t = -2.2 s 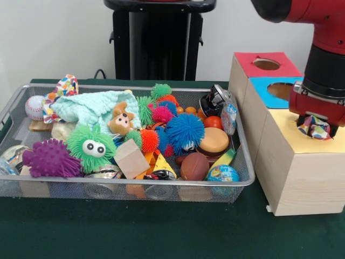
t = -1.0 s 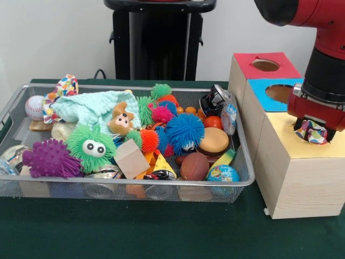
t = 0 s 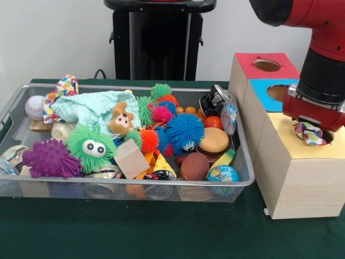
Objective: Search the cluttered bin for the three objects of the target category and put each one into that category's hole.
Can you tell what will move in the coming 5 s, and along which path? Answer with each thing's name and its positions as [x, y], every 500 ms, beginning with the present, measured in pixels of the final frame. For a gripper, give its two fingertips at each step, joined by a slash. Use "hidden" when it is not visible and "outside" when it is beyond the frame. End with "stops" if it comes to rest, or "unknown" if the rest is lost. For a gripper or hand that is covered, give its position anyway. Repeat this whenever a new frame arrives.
crumpled polka-dot paper: [310, 139] [309, 140] [309, 140] [308, 138] [307, 133] [310, 128] [310, 127] [308, 126] [308, 123] [311, 107] [301, 128]
wooden sorting box with three holes: [288, 137] [287, 137] [287, 137] [287, 137] [287, 137] [288, 137] [288, 136] [287, 136] [287, 134] [289, 127] [284, 137]
gripper: [298, 152]/[297, 151] [292, 152]/[292, 152] [292, 152]/[292, 152] [293, 148]/[293, 148] [295, 142]/[295, 142] [299, 135]/[299, 135] [317, 137]/[297, 130] [317, 137]/[296, 130] [317, 136]/[296, 129] [320, 121]/[299, 114] [317, 101]/[305, 97]

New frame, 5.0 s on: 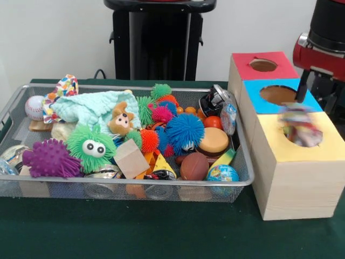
crushed plastic bottle with blue label: [229, 117] [220, 117] stops
gripper: [321, 107]/[300, 100] [315, 84]/[315, 84] [319, 82]/[319, 82] [324, 85]/[324, 85] outside outside outside outside outside outside outside

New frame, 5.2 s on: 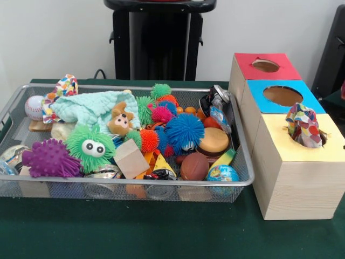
gripper: outside outside outside [341, 148]/[341, 148] [334, 146]/[334, 146] [329, 142]/[329, 142] [309, 141]/[309, 141] [292, 131]/[292, 131] [288, 116]/[288, 116] [300, 117]/[300, 117] [314, 135]/[314, 135]

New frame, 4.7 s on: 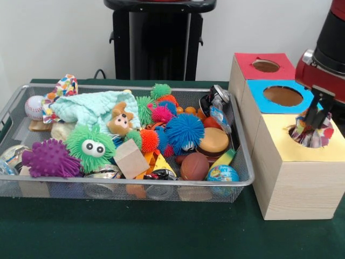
gripper: [305, 122]/[305, 122] [312, 143]/[312, 143] [292, 140]/[292, 140] [282, 143]/[282, 143] [286, 147]/[286, 147] [306, 117]/[306, 117] [339, 107]/[339, 107] [342, 106]/[342, 106] [328, 137]/[328, 137] [320, 136]/[320, 136] [321, 124]/[321, 124]

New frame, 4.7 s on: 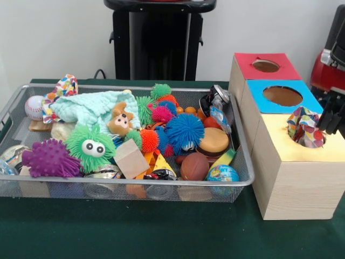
crumpled polka-dot paper: [306, 129] [306, 129] [306, 130] [307, 131] [310, 134] [309, 142] [309, 146] [309, 144] [308, 139] stops
gripper: [321, 130]/[321, 130] [316, 122]/[316, 122] [299, 123]/[299, 123] [286, 123]/[286, 123] [300, 124]/[300, 124] [306, 153]/[306, 153] [306, 165]/[306, 165] [307, 160]/[307, 160] [315, 139]/[315, 139] outside outside

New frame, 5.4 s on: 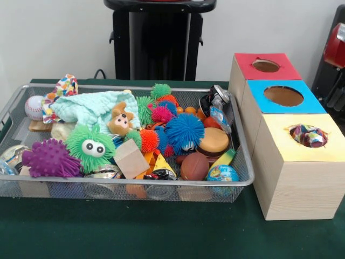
crumpled polka-dot paper: [309, 138] [309, 138] [309, 138] [309, 138] [306, 143] [305, 146] [306, 146] [308, 140] stops
gripper: [329, 106]/[329, 106] [326, 114]/[326, 114] [322, 119]/[322, 119] [315, 130]/[315, 130] [309, 146]/[309, 146] [303, 151]/[303, 151] [306, 148]/[306, 148] [320, 126]/[320, 126] outside outside outside

